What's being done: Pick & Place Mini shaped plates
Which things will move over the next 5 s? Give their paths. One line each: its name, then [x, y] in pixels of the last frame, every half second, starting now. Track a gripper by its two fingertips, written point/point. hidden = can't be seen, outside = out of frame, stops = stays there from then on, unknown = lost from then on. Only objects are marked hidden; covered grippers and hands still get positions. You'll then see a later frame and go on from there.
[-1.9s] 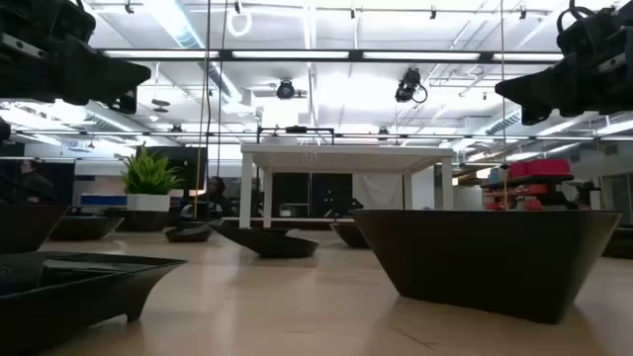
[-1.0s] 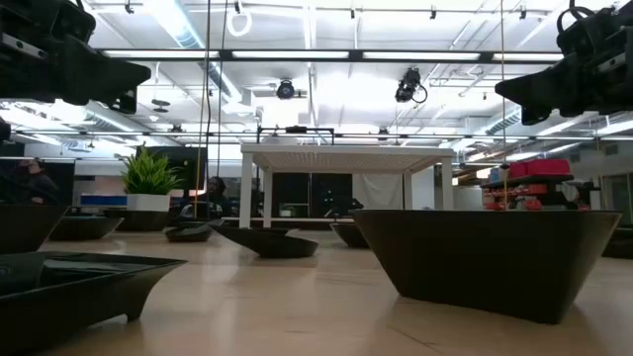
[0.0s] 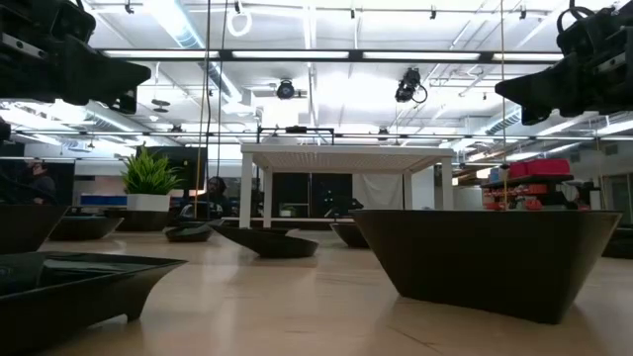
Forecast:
robot's right gripper: [498, 90]/[496, 91] [498, 90]/[496, 91] [498, 90]/[496, 91] [498, 90]/[496, 91] [498, 90]/[496, 91] [505, 30]/[503, 32] outside outside outside outside outside

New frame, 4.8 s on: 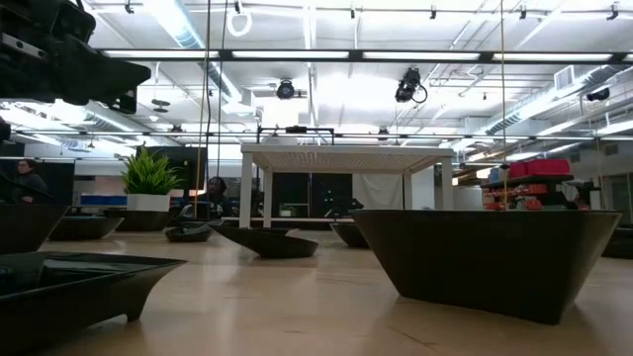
robot's right gripper: outside outside outside outside outside [525, 4]/[525, 6] [534, 22]/[534, 24] [553, 83]/[554, 84] [564, 128]/[565, 129] [564, 148]/[566, 149] [567, 154]/[568, 155]

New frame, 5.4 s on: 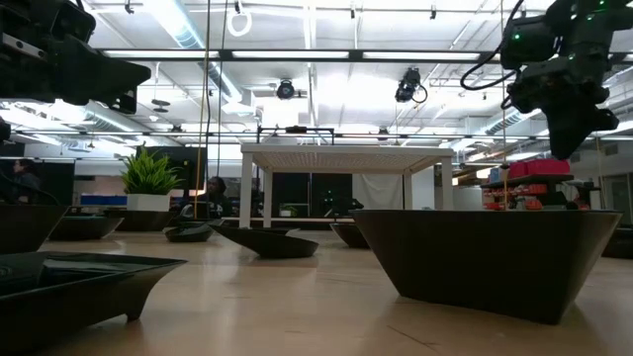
robot's right gripper: [556, 155]/[561, 159] [543, 158]/[557, 166] [556, 186]/[573, 194] [548, 202]/[568, 207] [547, 210]/[568, 213] [545, 218]/[566, 220] [550, 224]/[570, 226] [547, 224]/[565, 226] [552, 225]/[562, 226] stops

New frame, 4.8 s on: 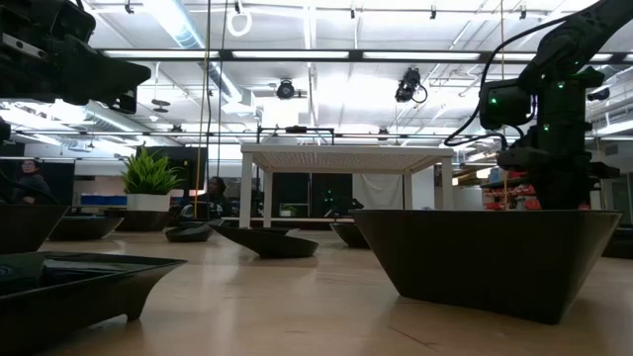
small black square dish: hidden hidden hidden hidden [547, 219] [543, 210] [540, 202] [517, 170] [493, 138] [458, 113] [421, 112]
robot's right gripper: [552, 225]/[562, 226] [556, 225]/[560, 225] [557, 225]/[558, 225] [558, 223]/[559, 223] [544, 208]/[545, 208] [546, 205]/[547, 205] [543, 192]/[543, 192] [511, 149]/[511, 149] [504, 129]/[504, 129] [465, 104]/[465, 104] [431, 105]/[431, 105]

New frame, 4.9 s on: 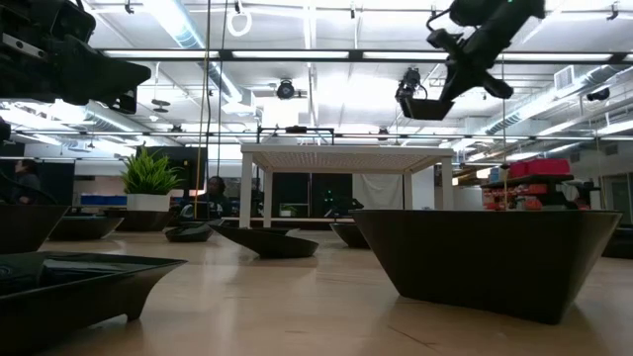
small black square dish: [427, 109] [397, 123] [385, 137] [384, 142] [384, 144] [384, 144] [375, 130] [369, 121] [371, 137] [380, 148] [381, 150]
robot's right gripper: [438, 105]/[438, 105] [410, 120]/[410, 120] [399, 137]/[399, 137] [399, 145]/[399, 145] [399, 144]/[399, 144] [399, 145]/[399, 145] [390, 140]/[390, 140] [385, 120]/[385, 120] [387, 140]/[387, 140] [395, 147]/[395, 147] [394, 150]/[394, 150]

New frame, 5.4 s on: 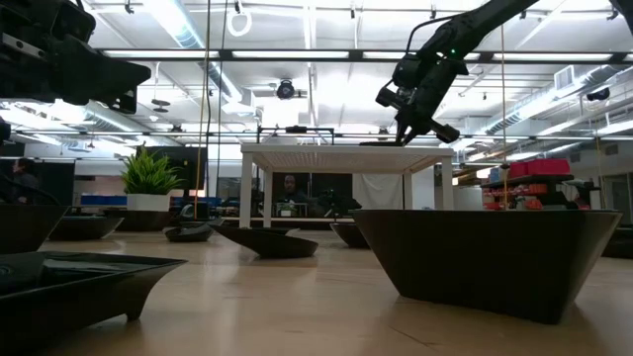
robot's right gripper: [393, 149]/[395, 151] [391, 148]/[398, 152] [398, 133]/[406, 139] [406, 95]/[413, 102] [427, 98]/[433, 105] [476, 120]/[481, 128] [514, 113]/[517, 123] [528, 102]/[529, 113] [548, 100]/[546, 111] [611, 150]/[607, 158] [631, 168]/[625, 176]

